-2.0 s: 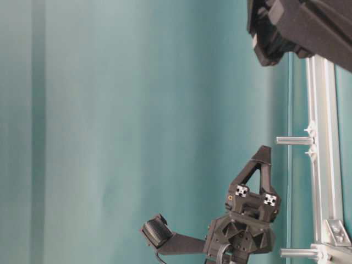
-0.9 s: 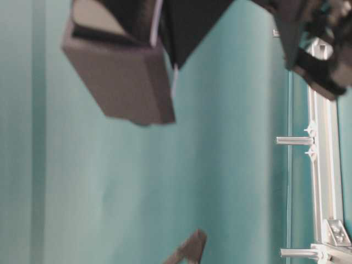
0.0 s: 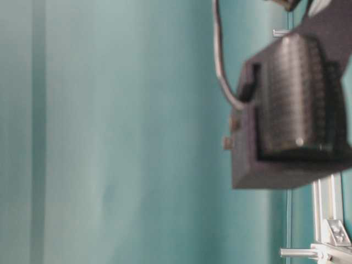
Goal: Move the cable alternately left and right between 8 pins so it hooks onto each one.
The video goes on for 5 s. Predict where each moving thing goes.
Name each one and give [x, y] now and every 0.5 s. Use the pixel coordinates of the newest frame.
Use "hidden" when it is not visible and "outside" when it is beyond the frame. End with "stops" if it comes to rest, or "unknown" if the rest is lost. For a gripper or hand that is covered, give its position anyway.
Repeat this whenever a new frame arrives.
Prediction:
white flat cable: hidden hidden hidden hidden [344, 66] [348, 135] [349, 191] hidden hidden hidden hidden
robot's right gripper: outside outside outside outside [320, 72] [328, 140] [336, 173] outside outside outside outside

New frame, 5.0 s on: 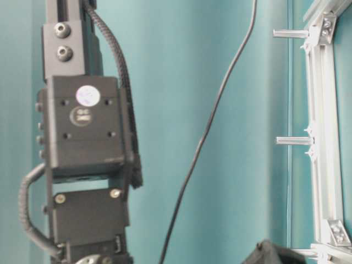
white flat cable: hidden hidden [342, 208] [332, 223] [331, 250] hidden [281, 256] [282, 250] [285, 238] [291, 230] [298, 224]
robot's right gripper: outside outside [316, 218] [301, 233] outside outside outside [256, 244] [258, 229] [259, 217] [268, 219]

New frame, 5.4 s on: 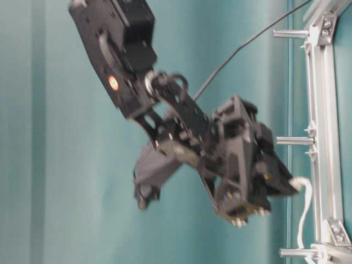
white flat cable: [303, 219] [297, 189] [297, 156] [291, 140] [292, 141] [299, 141] [308, 142] [308, 143] [308, 138] [308, 136] [307, 135]
robot's right gripper: [279, 185] [271, 120] [266, 59] [246, 26] [233, 22] [257, 18] [283, 17] [294, 14] [297, 5] [293, 5] [263, 3]

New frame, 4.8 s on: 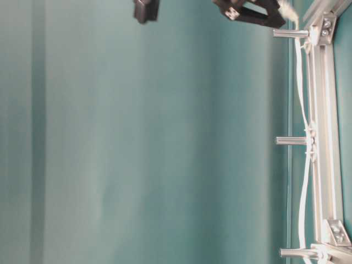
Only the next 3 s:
robot's right gripper: [266, 8] outside outside outside outside outside outside

